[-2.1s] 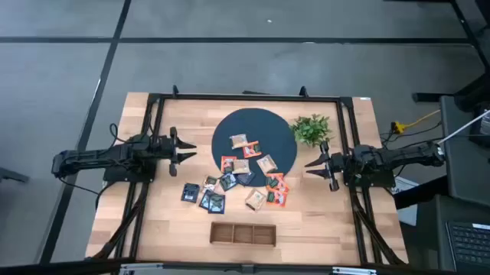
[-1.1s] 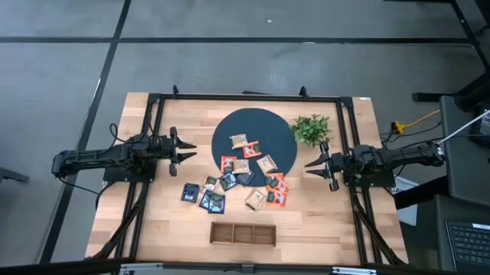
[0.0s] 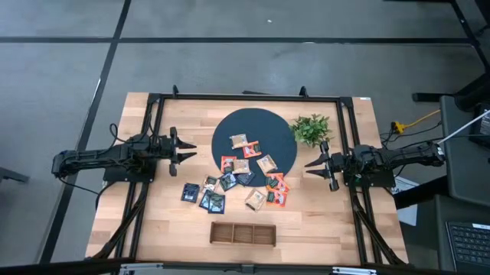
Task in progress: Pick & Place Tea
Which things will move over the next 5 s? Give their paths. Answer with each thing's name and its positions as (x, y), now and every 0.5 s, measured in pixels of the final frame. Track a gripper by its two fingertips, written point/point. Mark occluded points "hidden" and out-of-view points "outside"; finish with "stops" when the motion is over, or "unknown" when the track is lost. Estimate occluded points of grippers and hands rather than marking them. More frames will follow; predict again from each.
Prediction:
robot's left gripper: (197, 148)/(197, 154) (197, 148)/(197, 154) (197, 148)/(197, 154) (197, 148)/(197, 153) (194, 140)/(193, 145) (207, 143)/(207, 148) (231, 155)/(231, 161) (235, 162)/(236, 168) (232, 166)/(232, 171) (234, 163)/(234, 169) (235, 163)/(235, 168)
robot's right gripper: (306, 171)/(305, 167) (306, 169)/(305, 166) (305, 155)/(305, 153) (309, 149)/(308, 146) (294, 160)/(294, 156) (277, 166)/(277, 161) (270, 170)/(271, 165) (264, 169)/(264, 164) (262, 171)/(262, 166) (258, 171)/(258, 167) (256, 171)/(257, 167)

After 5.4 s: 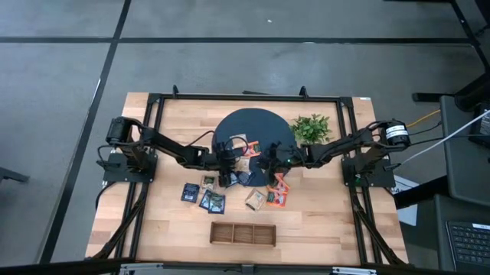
beige tea bag: (242, 165) (245, 163) (246, 163) (246, 163) (247, 163) (245, 160) (242, 153) (243, 150) (243, 148) stops
robot's left gripper: (234, 163)/(235, 168) (237, 163)/(238, 168) (238, 163)/(239, 168) (239, 163)/(240, 168) (240, 165)/(241, 170) (237, 158)/(239, 163) (231, 151)/(233, 153) (234, 148)/(235, 148) (235, 149)/(236, 148) stops
robot's right gripper: (256, 165)/(257, 161) (253, 166)/(257, 161) (252, 165)/(257, 160) (250, 166)/(253, 162) (251, 163)/(252, 163) (251, 160)/(251, 160) (252, 157)/(252, 157) (251, 152)/(251, 151) (251, 148)/(251, 147) stops

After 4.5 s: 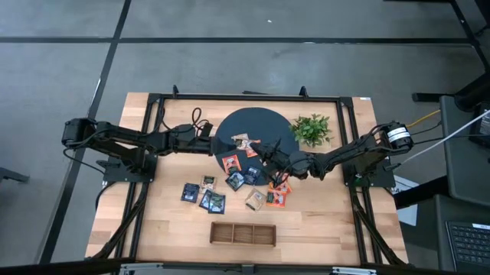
beige tea bag: (243, 144) (242, 144) (242, 144) (243, 149) (244, 154) (243, 165) (240, 181) (240, 208) (243, 225) stops
robot's left gripper: (235, 148)/(236, 147) (236, 145)/(237, 144) (236, 145)/(237, 145) (237, 146)/(237, 146) (236, 153)/(236, 153) (235, 163)/(235, 163) (234, 181)/(234, 181) (236, 206)/(236, 206) (239, 222)/(239, 222) stops
robot's right gripper: (251, 146)/(251, 145) (251, 146)/(251, 146) (251, 146)/(251, 146) (250, 148)/(251, 144) (251, 156)/(255, 146) (264, 178)/(264, 166) (278, 196)/(276, 187) (283, 193)/(284, 184) stops

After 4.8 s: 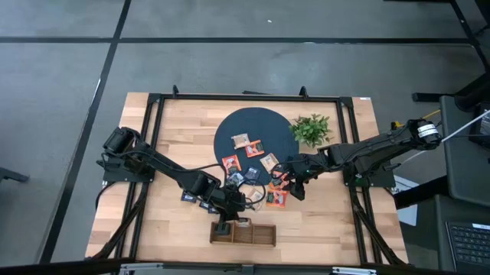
robot's left gripper: (238, 219)/(238, 219) (238, 218)/(237, 221) (239, 214)/(239, 218) (243, 181)/(243, 184) (235, 154)/(236, 157) (239, 150)/(239, 157) (239, 142)/(240, 151) (239, 141)/(241, 150) (239, 140)/(241, 149) (240, 143)/(241, 147) (240, 145)/(240, 145)
robot's right gripper: (283, 189)/(284, 181) (283, 189)/(284, 181) (283, 189)/(284, 180) (279, 174)/(283, 165) (278, 174)/(281, 165) (271, 169)/(274, 159) stops

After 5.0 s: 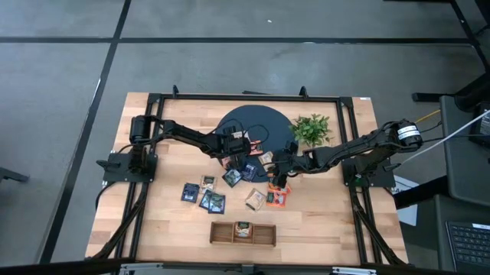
robot's left gripper: (240, 145)/(240, 145) (242, 149)/(242, 149) (243, 154)/(243, 154) (243, 154)/(243, 154) (243, 154)/(243, 154) (243, 155)/(243, 155) (243, 155)/(243, 155) (243, 157)/(243, 157) (242, 156)/(243, 160) (233, 152)/(233, 159) (233, 158)/(234, 165)
robot's right gripper: (270, 168)/(274, 159) (268, 168)/(272, 159) (262, 169)/(262, 159) (254, 161)/(255, 152) (247, 156)/(249, 146) (247, 157)/(248, 148) (246, 153)/(247, 147) (246, 150)/(247, 150) (246, 150)/(246, 150) (243, 155)/(243, 155) (248, 162)/(248, 162)

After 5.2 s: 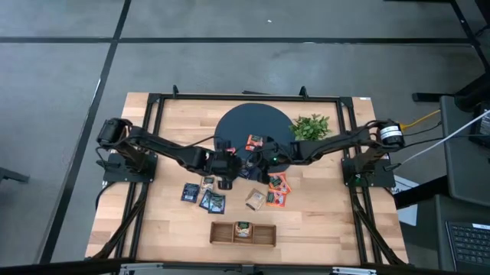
beige tea bag: hidden hidden hidden hidden (244, 183) (244, 205) (244, 214) (244, 223) (243, 226) stops
robot's left gripper: (237, 159)/(237, 166) (240, 158)/(240, 165) (241, 163)/(241, 165) (238, 167)/(238, 167) (239, 183)/(239, 183) (239, 204)/(239, 204) (240, 224)/(240, 224) (240, 222)/(240, 222) (238, 220)/(238, 220) (240, 216)/(239, 220) (233, 211)/(232, 215)
robot's right gripper: (250, 162)/(250, 162) (250, 165)/(250, 165) (249, 165)/(249, 165) (256, 170)/(256, 167) (273, 173)/(273, 170) (287, 176)/(287, 174) (295, 172)/(295, 170) stops

